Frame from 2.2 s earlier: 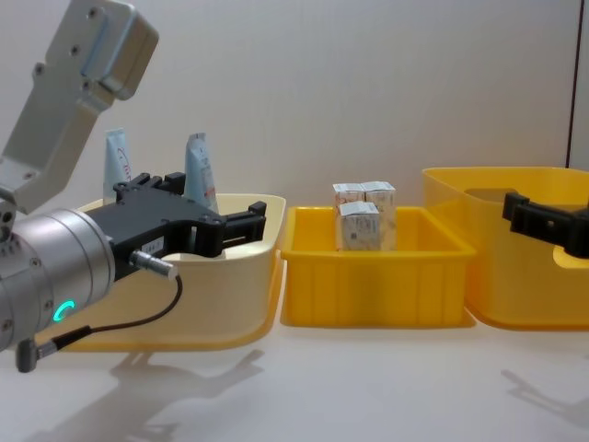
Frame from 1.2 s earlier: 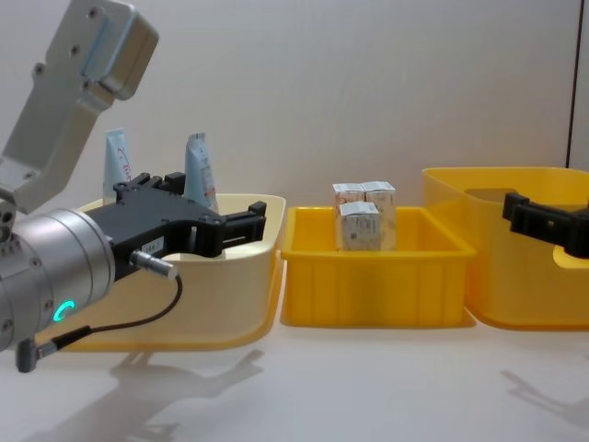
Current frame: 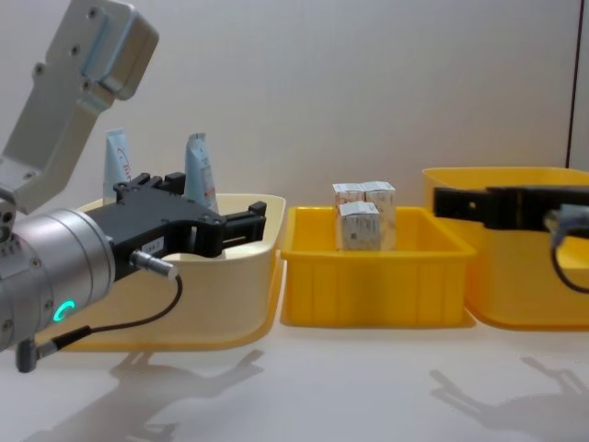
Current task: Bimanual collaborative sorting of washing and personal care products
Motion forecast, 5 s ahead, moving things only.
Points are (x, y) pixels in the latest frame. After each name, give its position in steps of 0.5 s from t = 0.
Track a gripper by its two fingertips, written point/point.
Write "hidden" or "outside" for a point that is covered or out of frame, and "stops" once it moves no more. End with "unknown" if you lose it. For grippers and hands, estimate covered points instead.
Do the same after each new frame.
small patterned tissue pack: (361, 257) (361, 257) (361, 257) (361, 257) (361, 257) (361, 257) (360, 257) (363, 230) (389, 154) (464, 84) (538, 146)
right gripper: (436, 202)/(521, 197) (390, 168)/(471, 165) (351, 171)/(431, 165) (318, 197)/(399, 186) (306, 216)/(386, 206) (305, 231)/(382, 220) (315, 231)/(372, 224) (327, 202)/(370, 198) (359, 126)/(400, 125) (437, 56)/(479, 57) outside

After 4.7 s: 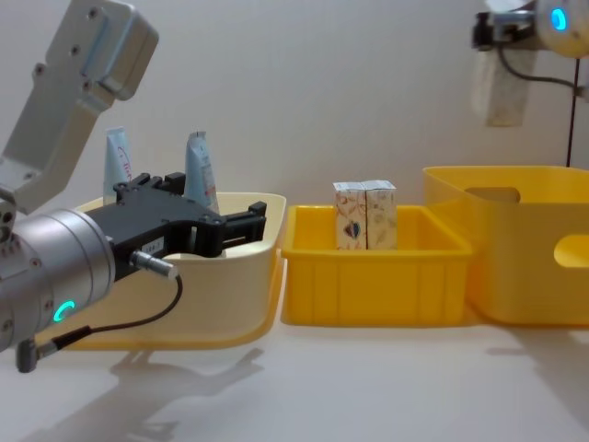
small patterned tissue pack: (503, 63) (561, 201) (584, 257) stops
left gripper: (178, 181)/(260, 214) (178, 181)/(260, 214) (178, 181)/(260, 214) (178, 181)/(260, 213) (175, 178)/(256, 210) (171, 173)/(249, 203) (172, 165)/(241, 191) (172, 158)/(233, 179) (177, 156)/(223, 170) (188, 161)/(210, 166) (191, 162)/(206, 166)

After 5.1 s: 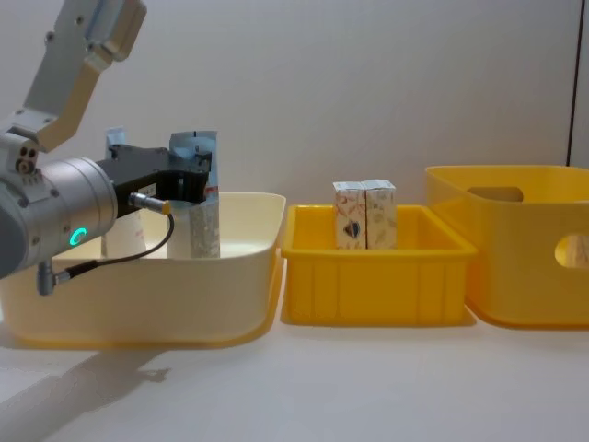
blue and white tube: (194, 224) (194, 224) (179, 163) (164, 103) (168, 47) (191, 21) (204, 14) (205, 20) (218, 15) (240, 10) (268, 19)
left gripper: (191, 162)/(206, 166) (191, 162)/(206, 166) (180, 101)/(194, 105) (168, 39)/(183, 44) (169, 0)/(183, 0) outside outside outside outside outside outside
right gripper: outside outside outside outside outside (567, 38)/(587, 47) (537, 35)/(587, 45) (484, 30)/(544, 41) (410, 36)/(471, 46) (311, 54)/(377, 61) (203, 84)/(272, 84)

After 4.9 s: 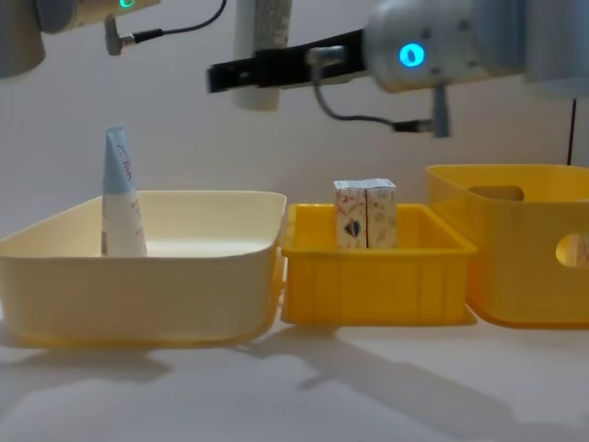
blue and white tube: (264, 16) (283, 32) (278, 41) (271, 45) (267, 50) (270, 51) (277, 47) (294, 41) (303, 42) stops
right gripper: (209, 79)/(278, 80) (179, 101)/(248, 99) (212, 111)/(274, 105) (233, 108)/(290, 103) (249, 89)/(305, 90) (248, 89)/(309, 90) (243, 92)/(310, 93) (237, 88)/(308, 90) (233, 79)/(306, 83) (236, 73)/(303, 78) (243, 72)/(299, 76)

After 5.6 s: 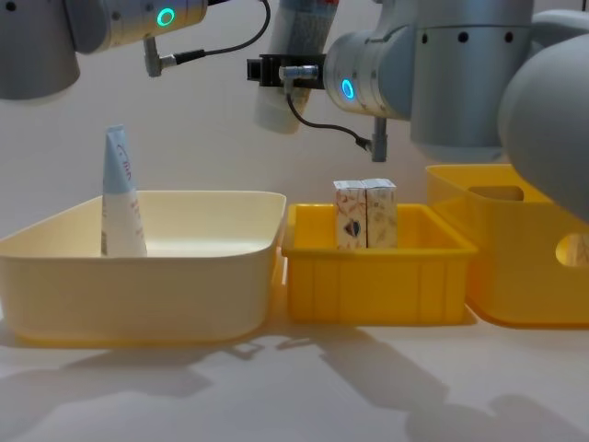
blue and white tube: (302, 41) (302, 41) (302, 41) (310, 40) (356, 35) (445, 24) (507, 28) (543, 41) (549, 57) (552, 66) (538, 117)
right gripper: (251, 70)/(294, 75) (252, 70)/(294, 75) (252, 70)/(294, 75) (262, 69)/(304, 73) (311, 62)/(354, 67) (399, 51)/(443, 56) (464, 56)/(509, 59) (505, 70)/(552, 73) (514, 90)/(563, 92) (518, 104)/(571, 105) (516, 105)/(576, 108)

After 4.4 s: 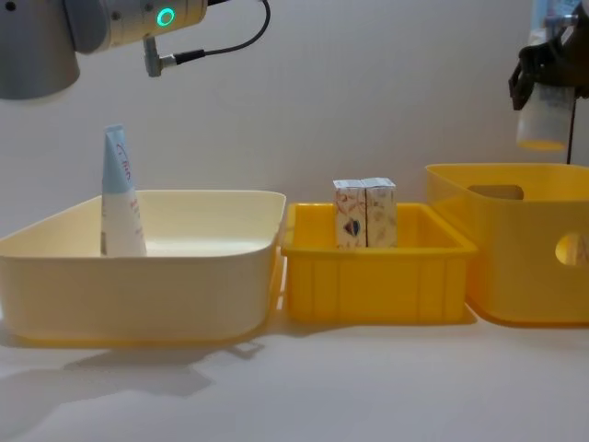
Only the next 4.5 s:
blue and white tube: (551, 65) (546, 92) (505, 194) (468, 207) stops
right gripper: (517, 103)/(570, 104) (518, 105)/(575, 107) (509, 105)/(577, 110) (507, 104)/(580, 110) (506, 104)/(579, 109) (502, 101)/(574, 106) outside outside outside outside

